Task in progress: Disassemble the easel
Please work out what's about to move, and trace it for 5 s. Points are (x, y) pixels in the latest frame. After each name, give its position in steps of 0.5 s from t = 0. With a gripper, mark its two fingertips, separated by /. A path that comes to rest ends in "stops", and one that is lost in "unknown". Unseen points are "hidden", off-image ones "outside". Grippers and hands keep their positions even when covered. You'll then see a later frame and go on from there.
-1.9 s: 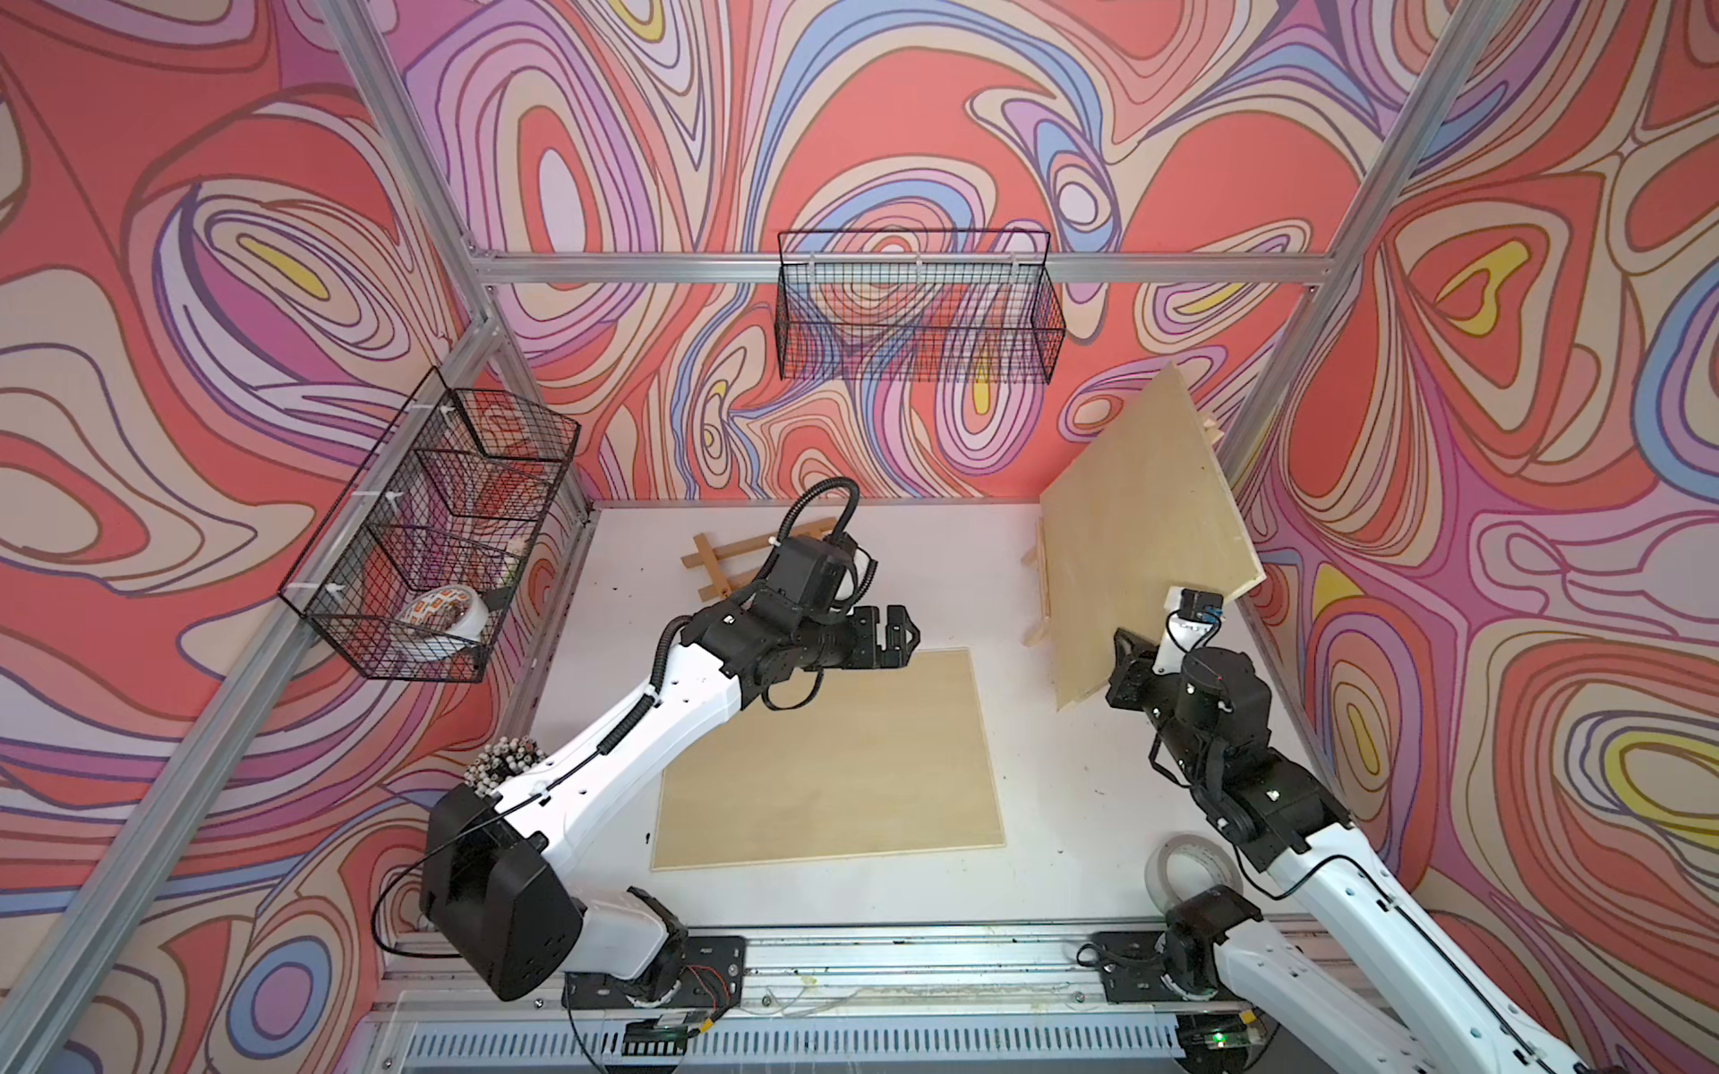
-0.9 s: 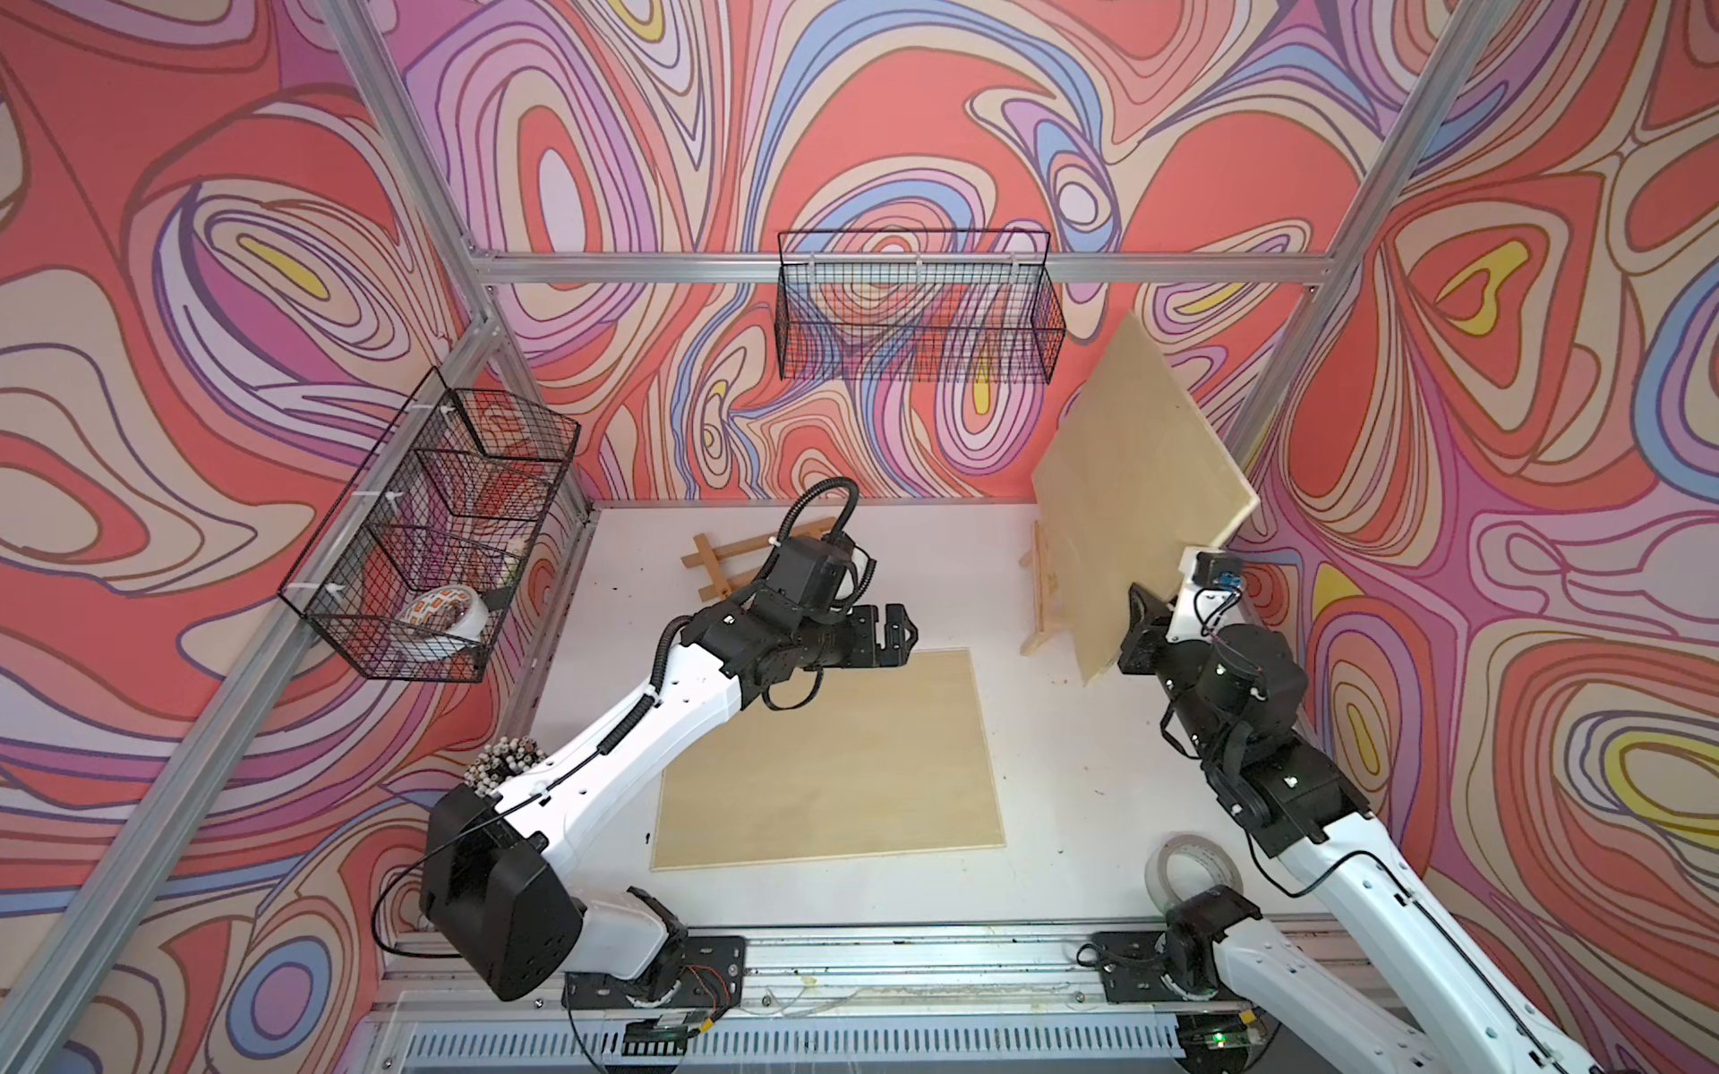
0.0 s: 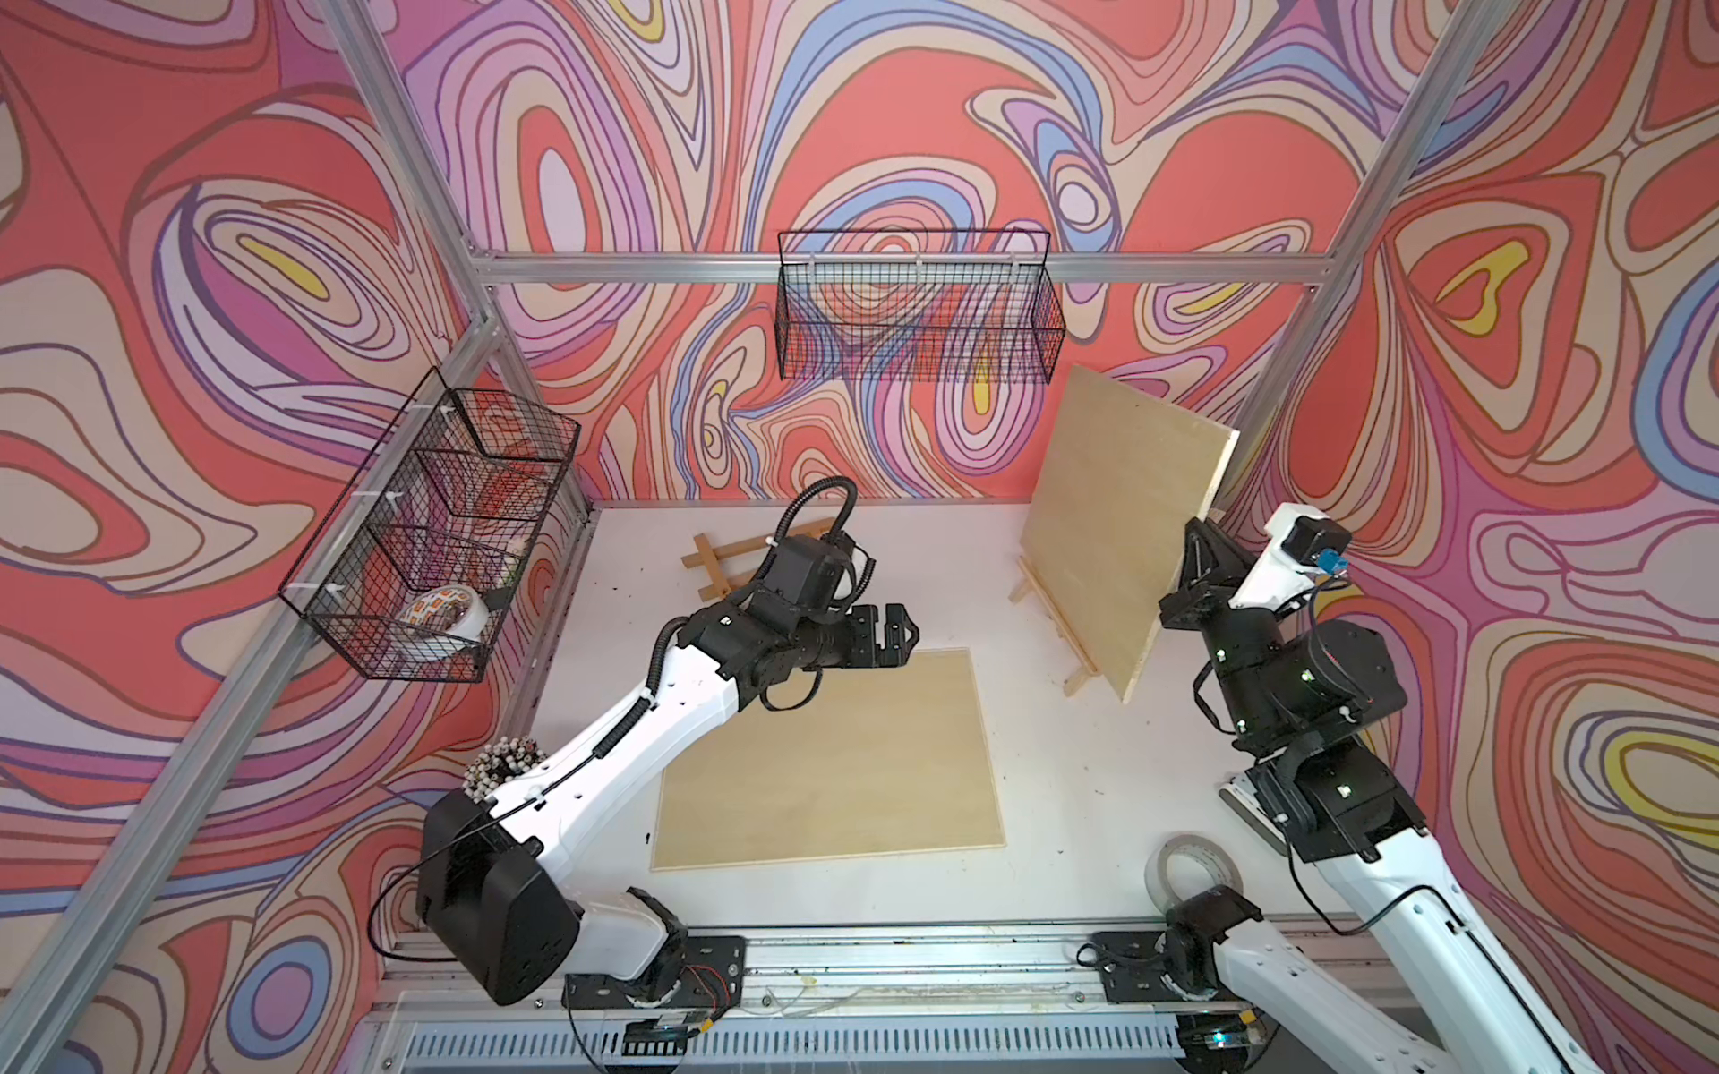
robot's left gripper: (852, 638)/(918, 636) (872, 656)/(936, 653) (929, 668)/(990, 661) (1006, 653)/(1061, 645) (1014, 661)/(1066, 654) (1013, 659)/(1066, 655) (1015, 647)/(1068, 649) (1013, 652)/(1066, 656) (1011, 648)/(1064, 653) (994, 650)/(1048, 655) (982, 650)/(1035, 654)
robot's right gripper: (1194, 521)/(1199, 522) (1180, 604)/(1185, 605) (1181, 627)/(1185, 628) (1179, 638)/(1184, 640) (1164, 637)/(1179, 641) (1123, 644)/(1162, 652) (1097, 635)/(1136, 641) (1118, 623)/(1133, 625) (1121, 616)/(1134, 617) stops

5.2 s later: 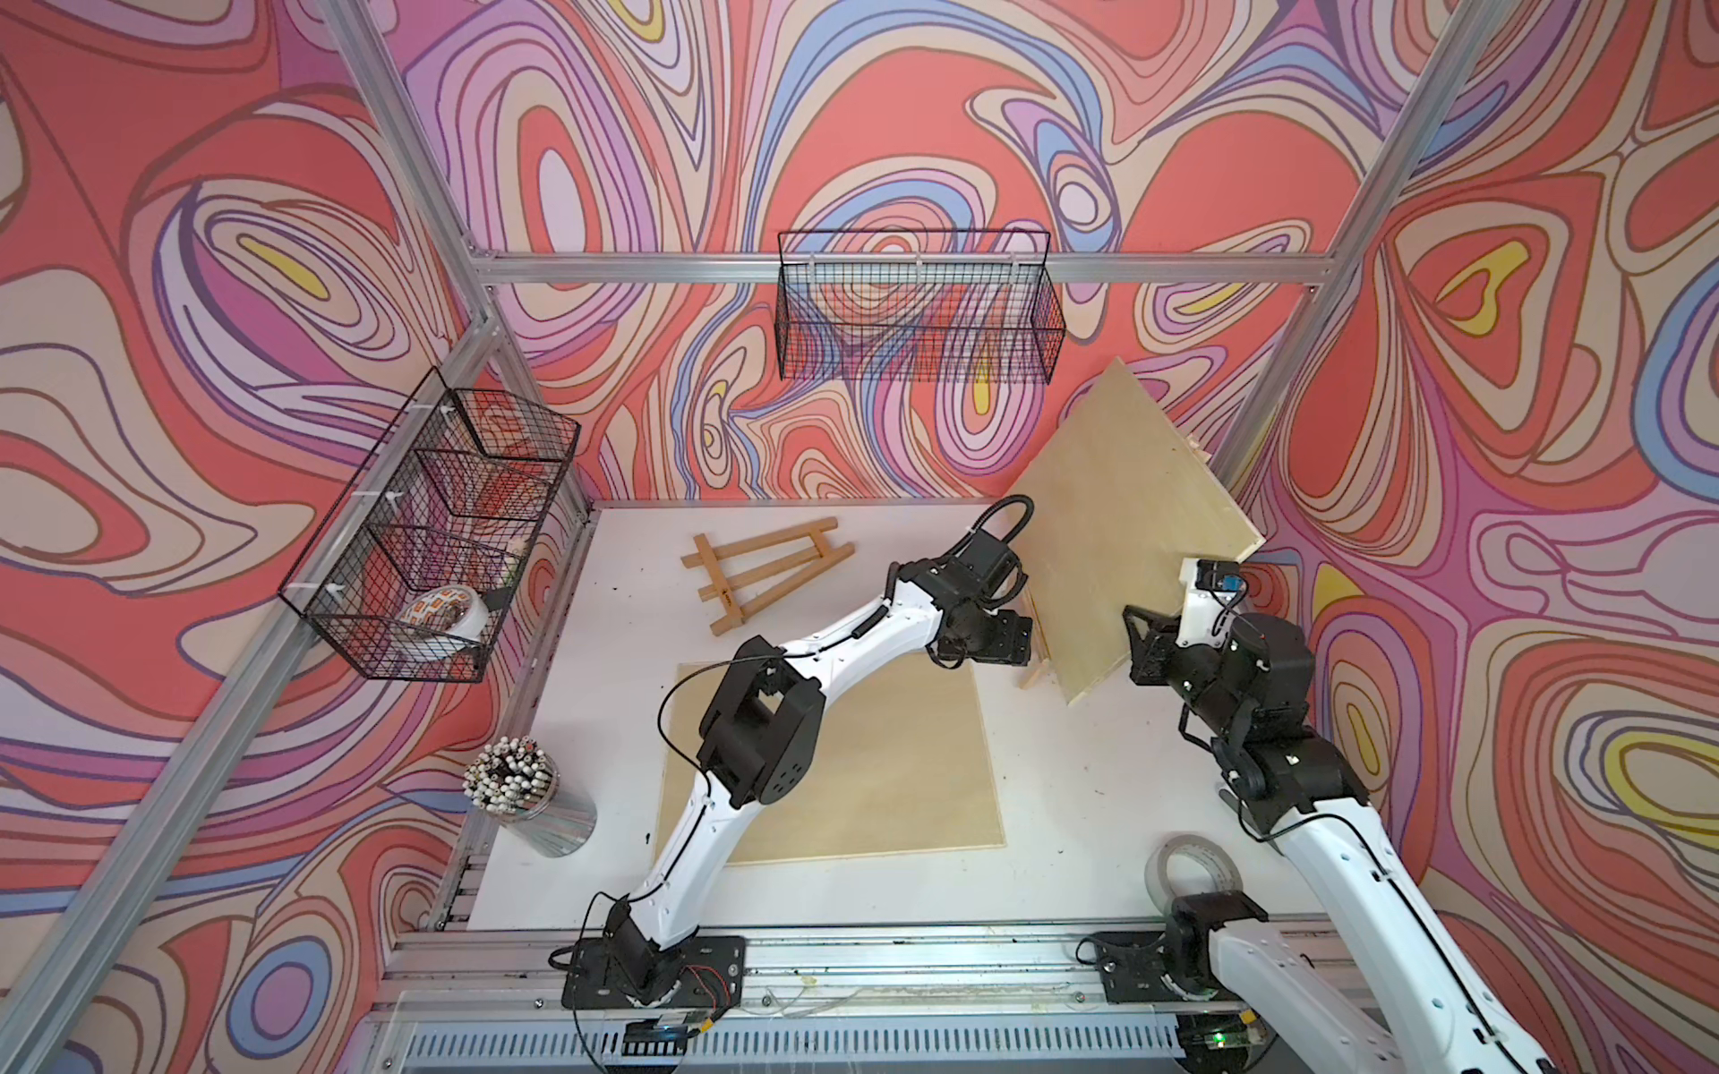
light plywood board: (1120, 526) (1128, 494) (1163, 446) (1191, 453) (1201, 472) (1148, 509) (1072, 545) (1012, 562) (964, 558) (895, 569) (834, 625)
robot's left gripper: (978, 653)/(1031, 657) (979, 649)/(1033, 653) (977, 638)/(1035, 642) (959, 636)/(1024, 641) (920, 653)/(988, 669) (863, 635)/(933, 662) (812, 610)/(888, 639) (782, 596)/(864, 621) (763, 593)/(845, 611) (758, 593)/(840, 608) (746, 591)/(829, 602)
robot's right gripper: (1127, 607)/(1141, 608) (1137, 581)/(1152, 581) (1171, 549)/(1186, 550) (1207, 567)/(1222, 568) (1241, 589)/(1256, 591) (1216, 627)/(1228, 628) (1164, 648)/(1172, 648) (1109, 632)/(1113, 635) (1082, 598)/(1085, 603) (973, 604)/(978, 608) (926, 620)/(930, 624)

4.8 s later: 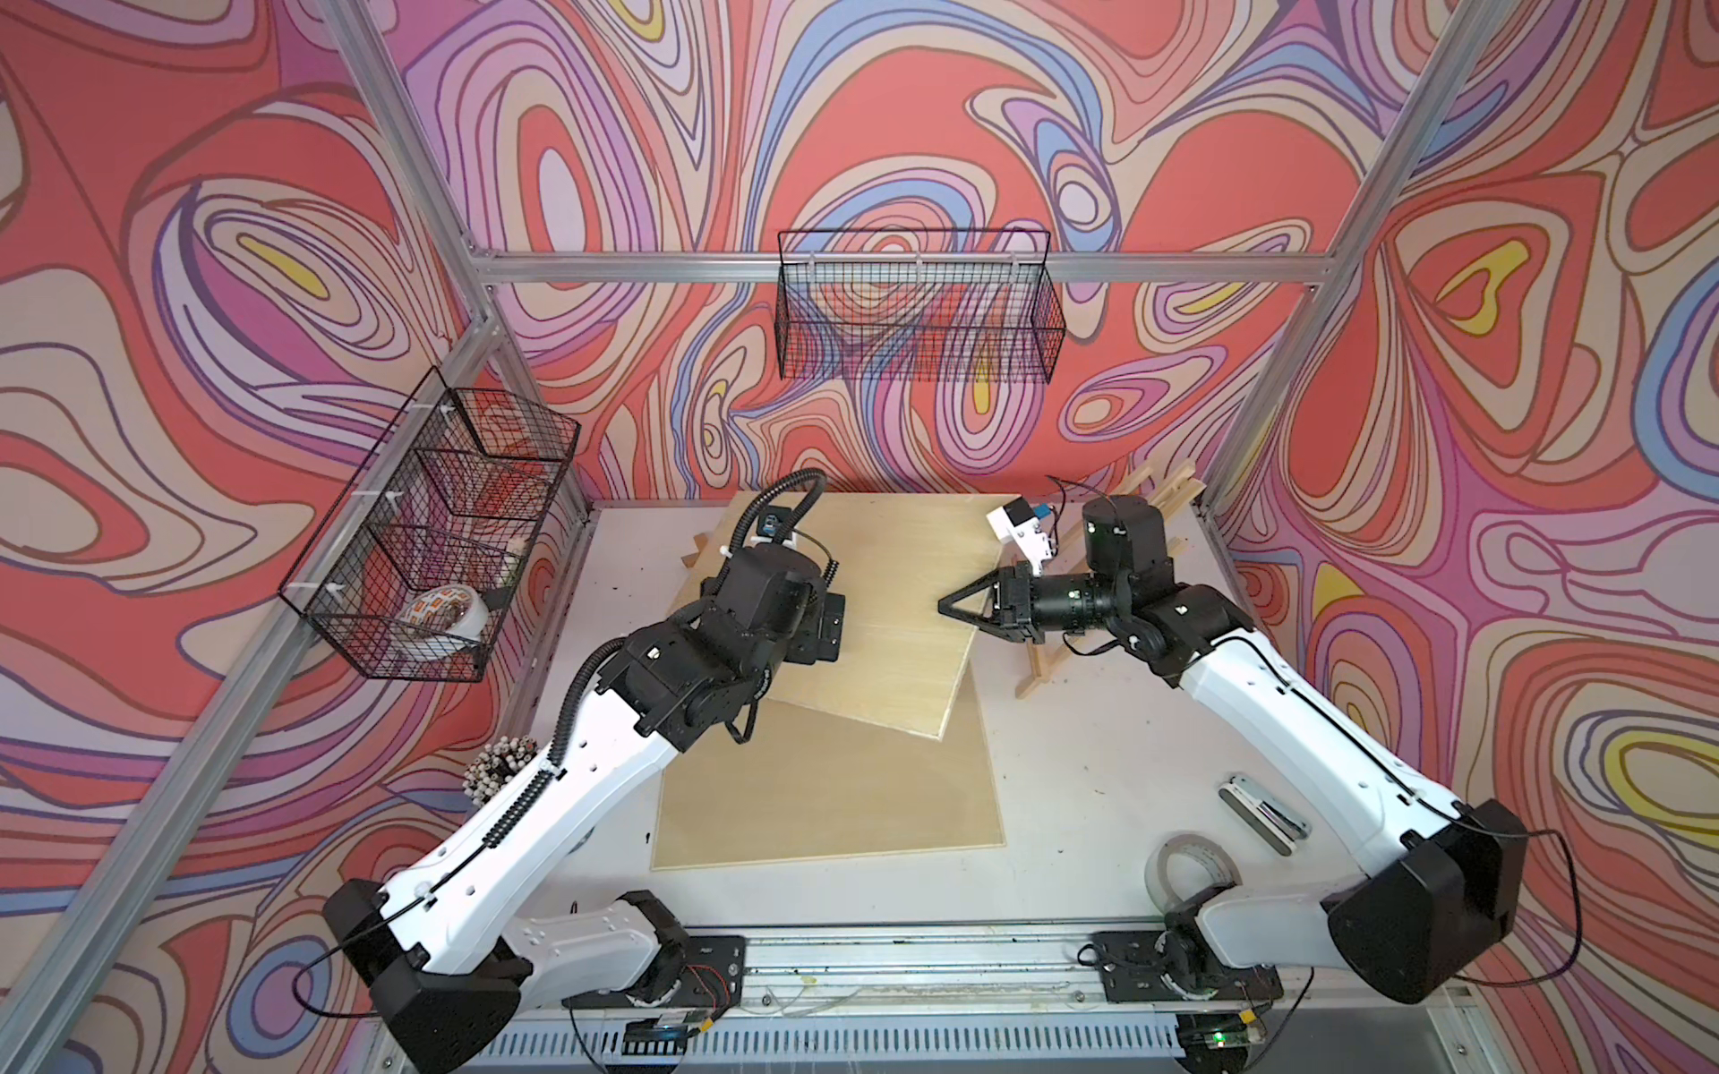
light plywood board: (841, 596) (819, 682) (811, 717) (819, 717) (814, 711) (811, 709) (817, 709) (817, 714) (798, 720) stops
robot's left gripper: (747, 591)/(830, 602) (748, 592)/(830, 603) (749, 593)/(830, 605) (756, 597)/(837, 609) (766, 603)/(846, 614) (766, 603)/(846, 614) (766, 605)/(846, 615) (766, 604)/(846, 615) (766, 605)/(846, 616) (767, 605)/(846, 616) (782, 613)/(859, 625)
robot's right gripper: (939, 606)/(943, 610) (918, 669)/(922, 673) (922, 704)/(925, 707) (934, 702)/(937, 705) (928, 700)/(931, 703) (927, 702)/(931, 705) (932, 705)/(940, 709) (942, 708)/(958, 716) (940, 712)/(951, 716) (948, 684)/(962, 687) (1049, 616)/(1077, 619)

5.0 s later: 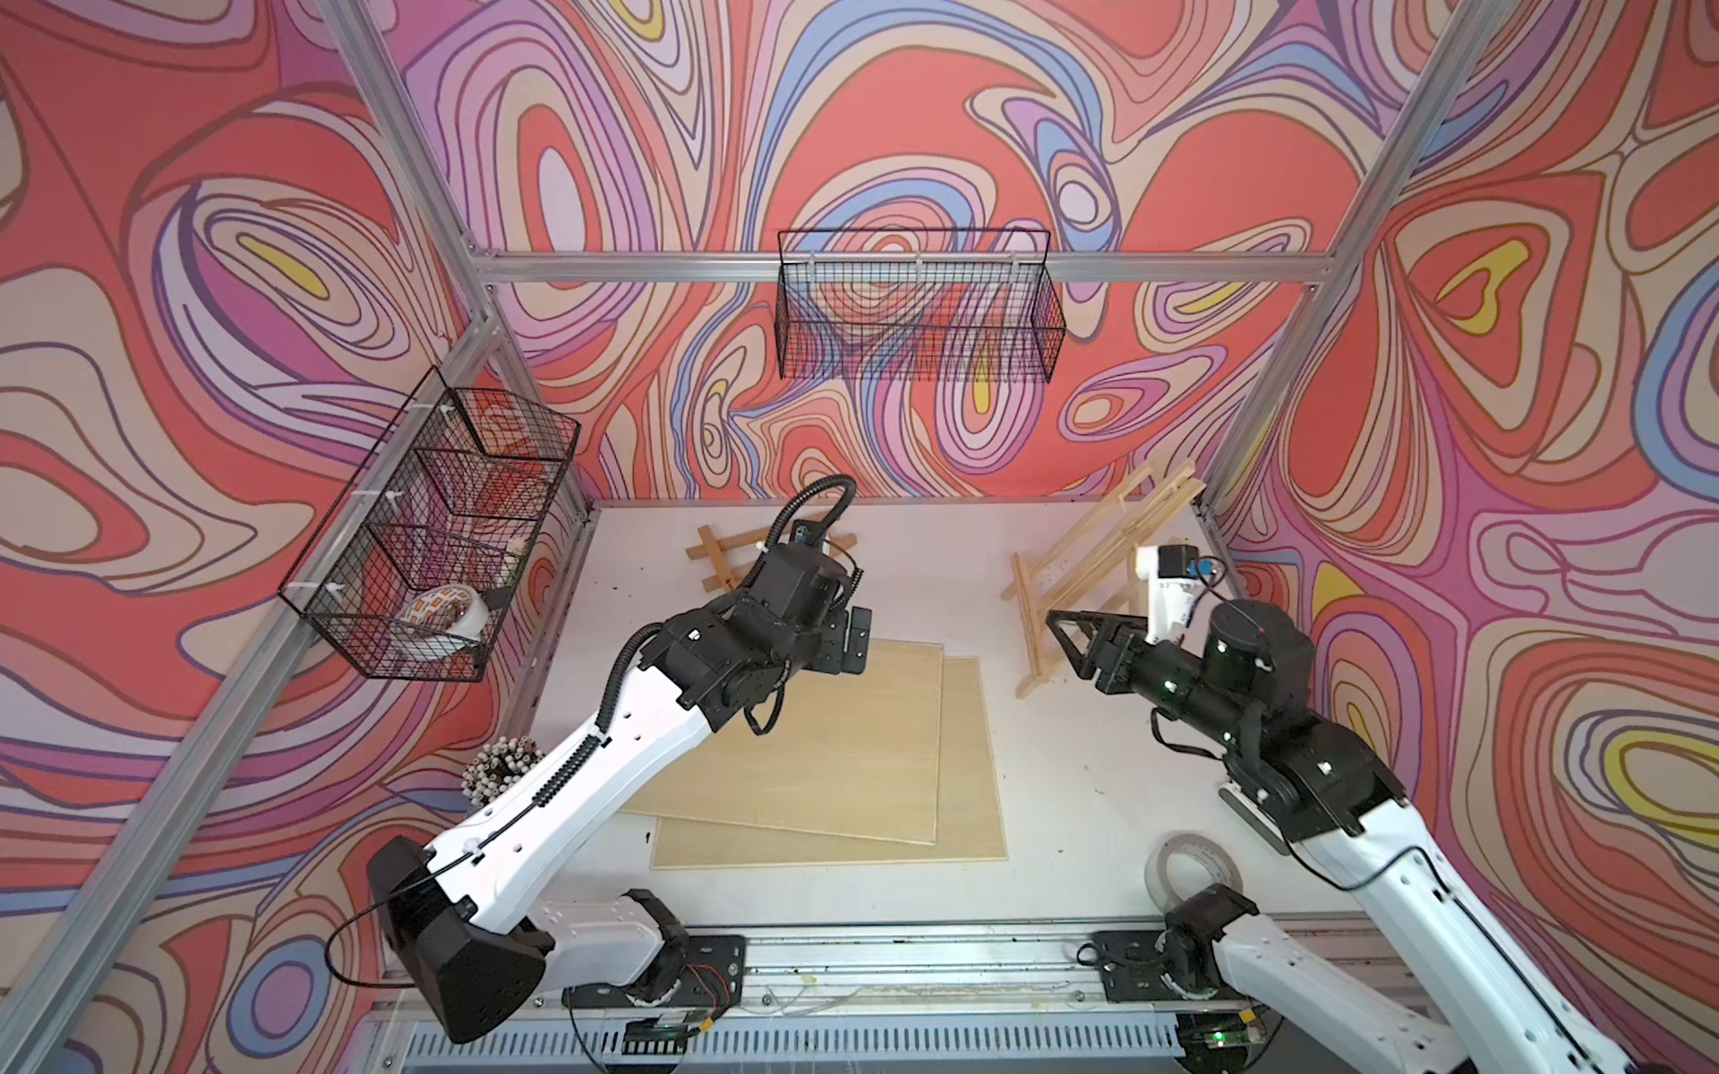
pale wooden easel: (1096, 569) (1094, 563) (1091, 556) (1090, 549) (1087, 545) (1085, 543) (1097, 536) (1090, 506) (1064, 514) (1067, 537) (1062, 552)
robot's left gripper: (782, 613)/(859, 625) (822, 643)/(894, 657) (837, 652)/(907, 667) (844, 661)/(914, 677) (847, 663)/(916, 681) (849, 664)/(920, 683) (853, 666)/(923, 687) (846, 652)/(918, 675) stops
robot's right gripper: (1049, 616)/(1077, 619) (1089, 637)/(1136, 651) (1091, 614)/(1122, 624) (1081, 596)/(1109, 604) (1081, 592)/(1104, 598) (1082, 576)/(1090, 577) (1099, 574)/(1106, 576) (1095, 524)/(1098, 529) (1058, 532)/(1058, 537) (1087, 554)/(1087, 560) (1079, 564)/(1079, 569)

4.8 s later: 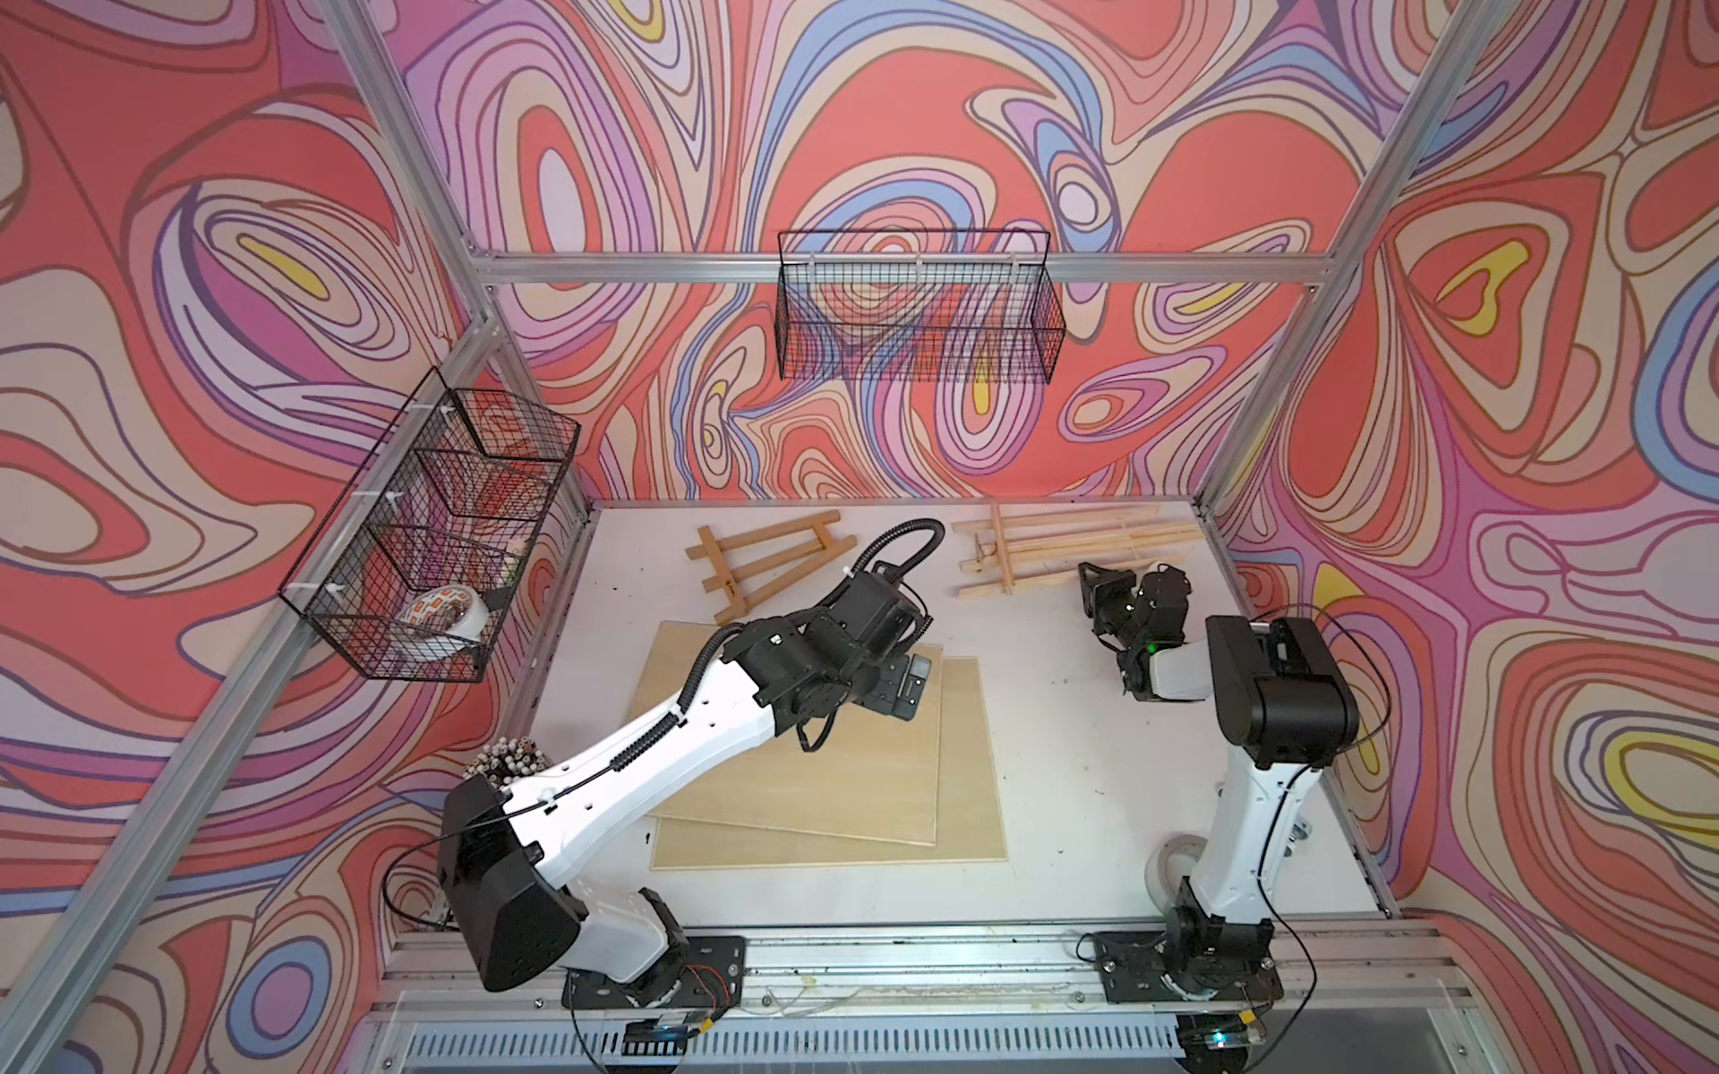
robot's left gripper: (842, 651)/(915, 678) (843, 651)/(915, 679) (843, 651)/(915, 679) (840, 649)/(912, 677) (787, 625)/(865, 645) (733, 596)/(815, 610) (644, 555)/(719, 540) (632, 626)/(699, 611) (645, 649)/(710, 641) (664, 660)/(729, 659) (658, 652)/(723, 650)
robot's right gripper: (1082, 565)/(1082, 571) (1077, 564)/(1077, 571) (1076, 581)/(1077, 604) (1089, 589)/(1091, 619) (1130, 542)/(1142, 572) (1080, 534)/(1143, 553) (1104, 590)/(1171, 605) (1104, 612)/(1169, 624) (1117, 619)/(1180, 636) (1120, 643)/(1183, 660) (1094, 605)/(1156, 612)

